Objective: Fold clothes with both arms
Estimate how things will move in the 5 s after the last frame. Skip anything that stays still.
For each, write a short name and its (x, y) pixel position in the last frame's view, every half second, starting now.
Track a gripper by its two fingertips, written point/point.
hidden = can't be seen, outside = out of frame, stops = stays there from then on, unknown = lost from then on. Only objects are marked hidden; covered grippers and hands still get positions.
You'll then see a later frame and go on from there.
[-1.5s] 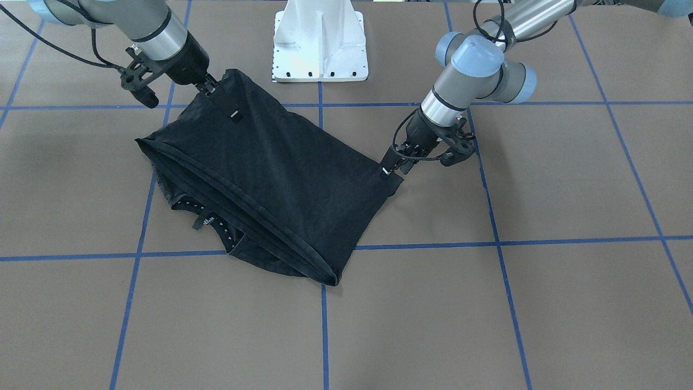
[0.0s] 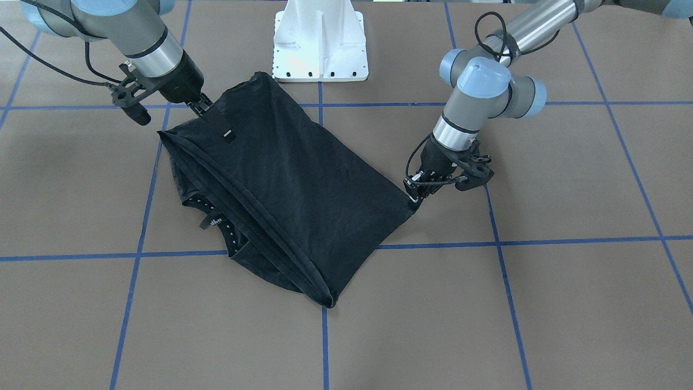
black T-shirt: (283, 191) (298, 221) (312, 250) stops
robot's left gripper: (410, 208)/(410, 209) (414, 291)/(413, 291) (397, 347)/(397, 347) (403, 352)/(390, 355) (431, 325)/(401, 328) (432, 323)/(402, 327) (432, 322)/(402, 326) (432, 322)/(403, 326) (435, 322)/(406, 326) (435, 319)/(405, 323) (437, 261)/(414, 263)
robot's right gripper: (232, 140)/(211, 119) (229, 144)/(208, 123) (228, 159)/(208, 139) (242, 165)/(220, 147) (261, 150)/(238, 135) (263, 142)/(241, 128) (263, 149)/(242, 135) (262, 153)/(245, 142) (260, 152)/(255, 149) (259, 150)/(258, 149) (247, 141)/(247, 141)

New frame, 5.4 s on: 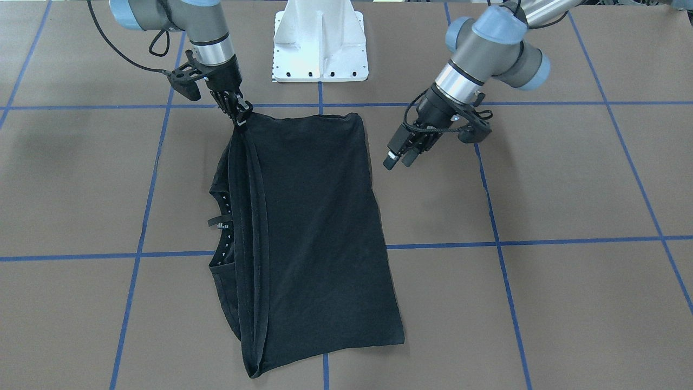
black T-shirt: (304, 239) (302, 236) (302, 235) (302, 235) (302, 235) (302, 235) (302, 235) (302, 221) (301, 198) (300, 176) (299, 182)
robot's left gripper: (404, 168)/(387, 170) (371, 130)/(355, 134) (367, 123)/(351, 127) (363, 121)/(351, 125) (362, 121)/(351, 124) (361, 120)/(350, 123) (358, 119)/(351, 121) (355, 114)/(354, 115) (370, 91)/(370, 91) (366, 59)/(365, 59) (364, 71)/(363, 71)
robot's right gripper: (243, 133)/(242, 132) (243, 127)/(242, 127) (242, 127)/(241, 126) (242, 127)/(242, 126) (243, 126)/(242, 126) (243, 126)/(242, 126) (243, 126)/(243, 126) (243, 125)/(243, 124) (242, 98)/(241, 98) (248, 68)/(247, 68) (241, 78)/(240, 78)

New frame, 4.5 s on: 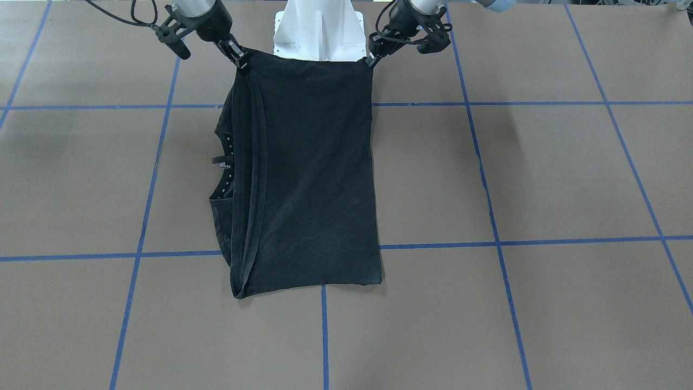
black T-shirt: (300, 175) (300, 182) (299, 188) (300, 198) (301, 211) (302, 224) (301, 229) stops
robot's left gripper: (366, 60)/(366, 61) (365, 68)/(364, 68) (360, 123)/(360, 123) (384, 178)/(384, 179) (391, 216)/(391, 216) (396, 250)/(395, 250) (439, 293)/(425, 299) (446, 277)/(429, 281) (508, 233)/(486, 229) (620, 196)/(594, 187) outside/(667, 155)
robot's right gripper: (248, 69)/(247, 69) (242, 76)/(242, 75) (232, 132)/(231, 131) (231, 184)/(230, 183) (232, 221)/(232, 220) (235, 259)/(233, 256) (229, 316)/(215, 292) (198, 320)/(174, 287) (74, 289)/(40, 270) outside outside

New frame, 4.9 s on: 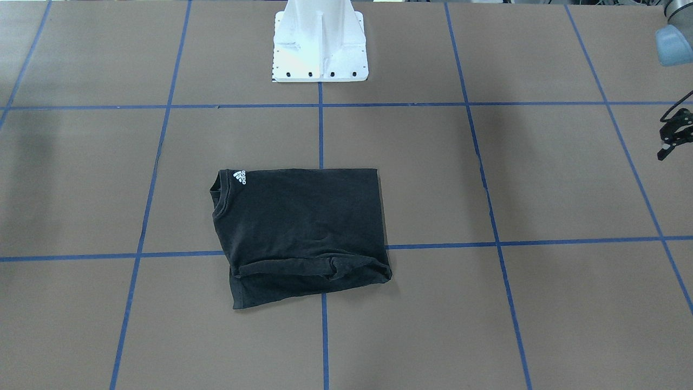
robot's left gripper: outside/(660, 162) outside/(674, 149) outside/(669, 138) outside outside outside outside outside outside outside outside

